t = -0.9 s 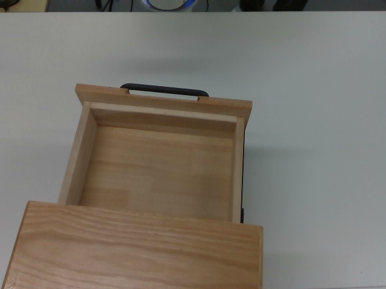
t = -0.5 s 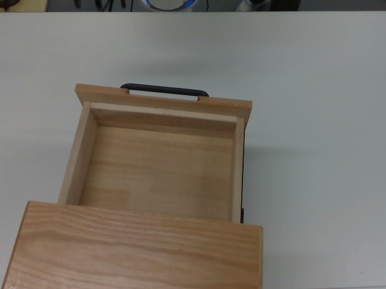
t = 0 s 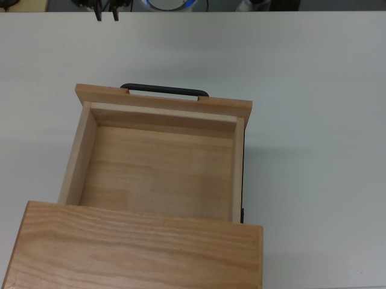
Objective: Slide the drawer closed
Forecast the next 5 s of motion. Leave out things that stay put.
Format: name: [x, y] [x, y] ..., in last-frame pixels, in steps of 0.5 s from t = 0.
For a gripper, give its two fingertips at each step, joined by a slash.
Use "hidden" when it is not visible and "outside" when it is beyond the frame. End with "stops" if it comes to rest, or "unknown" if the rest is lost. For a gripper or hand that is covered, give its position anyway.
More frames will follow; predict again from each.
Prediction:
wooden drawer with black handle: [160, 158] [160, 158] [159, 164] [157, 183] [152, 216] [148, 249] [145, 273] [144, 281] stops
gripper: [100, 17]/[117, 17] [126, 58]/[127, 58] [134, 89]/[135, 89] [133, 113]/[133, 113] [132, 148]/[132, 148] [123, 174]/[124, 174] [120, 192]/[120, 192] [119, 198]/[119, 198] [112, 170]/[113, 170] [117, 119]/[124, 121] [104, 50]/[138, 55]

